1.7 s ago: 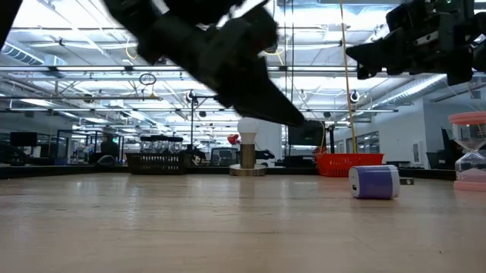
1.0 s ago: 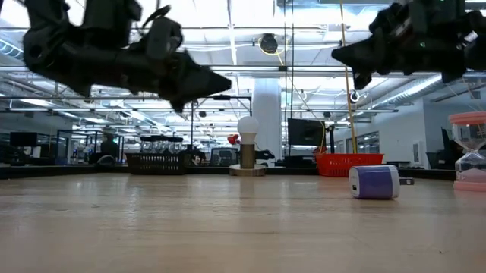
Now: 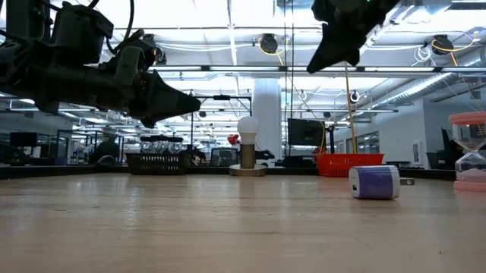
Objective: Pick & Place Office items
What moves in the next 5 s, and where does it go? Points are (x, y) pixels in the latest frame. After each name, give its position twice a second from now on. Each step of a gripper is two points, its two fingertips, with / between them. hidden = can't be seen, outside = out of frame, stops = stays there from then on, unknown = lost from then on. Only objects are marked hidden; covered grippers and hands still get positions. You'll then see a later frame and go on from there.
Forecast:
purple USB wall charger: (377, 182) (377, 182) (377, 182) (377, 182) (377, 182) (377, 182) (403, 136) (443, 67) hidden hidden hidden
robot's right gripper: (309, 82)/(309, 82) (324, 102)/(325, 104) (348, 136)/(348, 136) (362, 139)/(359, 144) (363, 159)/(354, 160) (372, 202)/(361, 196) (378, 211)/(372, 208) outside outside outside outside

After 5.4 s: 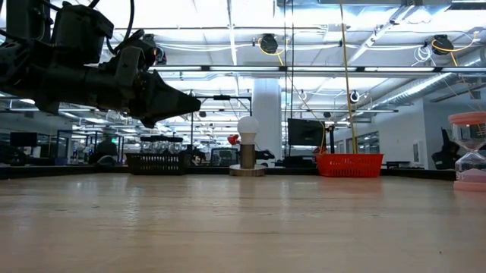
pink hourglass: (472, 152) (472, 152) (472, 152) (472, 152) (472, 152) (381, 125) (269, 122) (221, 139) (220, 149) (222, 150) (226, 153)
robot's left gripper: (200, 105)/(200, 103) (200, 105)/(200, 103) (201, 105)/(201, 102) (201, 106)/(201, 104) (201, 106)/(201, 104) (171, 115)/(171, 112) (167, 118)/(167, 116) stops
robot's right gripper: outside outside outside (469, 142)/(484, 149) (456, 163)/(465, 166) (395, 129)/(400, 136) (248, 126)/(253, 131) (212, 149)/(214, 150) (211, 151)/(214, 151) (208, 150)/(212, 151) (207, 149)/(211, 150)

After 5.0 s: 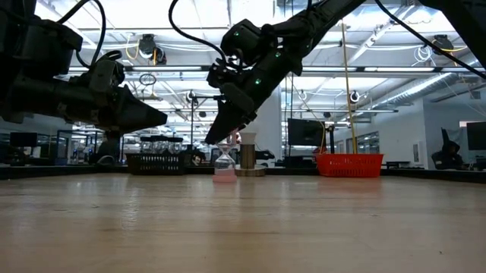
pink hourglass: (226, 153) (226, 153) (226, 153) (226, 153) (226, 153) (226, 153) (224, 152) (199, 125) (176, 124) (174, 138) (174, 142)
robot's left gripper: (167, 120)/(167, 117) (168, 114)/(168, 111) (194, 80)/(194, 75) (205, 89)/(207, 86) (218, 99)/(237, 85) (218, 129)/(242, 121) (219, 149)/(237, 146) (205, 115)/(216, 113) (176, 115)/(187, 116) (173, 129)/(184, 131) (172, 136)/(183, 138)
robot's right gripper: (207, 149)/(211, 150) (228, 80)/(230, 85) (293, 107)/(294, 108) (307, 99)/(307, 99) (308, 102)/(308, 102) stops

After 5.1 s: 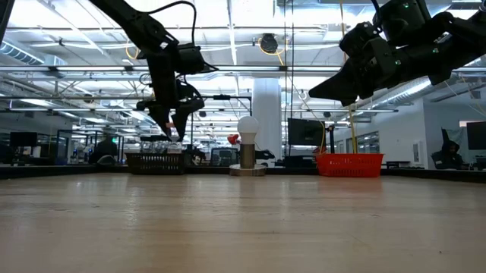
pink hourglass: (174, 143) (174, 147) (173, 151) (173, 153) (169, 153) (168, 152) (168, 152) (169, 152) (175, 153) stops
robot's left gripper: (172, 136)/(183, 138) (172, 137)/(182, 138) (173, 146)/(183, 148) (167, 139)/(183, 143) (172, 126)/(185, 130) (175, 116)/(182, 118) (134, 141)/(134, 141) (157, 140)/(157, 140) (166, 134)/(166, 134) (193, 89)/(193, 88) (192, 68)/(192, 68)
robot's right gripper: (308, 104)/(308, 104) (307, 100)/(307, 100) (308, 95)/(308, 95) (308, 95)/(308, 95) (307, 94)/(307, 94) (307, 95)/(307, 95) (307, 95)/(307, 95) (307, 94)/(307, 94) (307, 94)/(307, 94) (308, 94)/(308, 94) (347, 86)/(347, 86)

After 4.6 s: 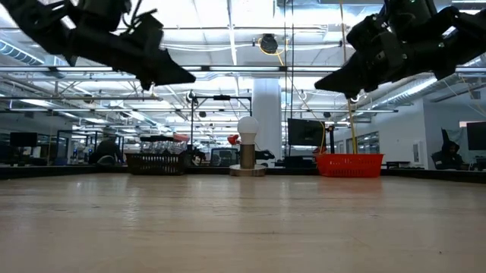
robot's left gripper: (196, 80)/(196, 80) (192, 62)/(191, 62) (174, 58)/(174, 57) (150, 63)/(150, 62) (134, 70)/(134, 70) (131, 87)/(131, 87) (129, 83)/(129, 83) stops
robot's right gripper: (312, 94)/(312, 94) (355, 79)/(355, 79) (376, 65)/(376, 65) (372, 94)/(372, 94) (369, 113)/(369, 113) stops

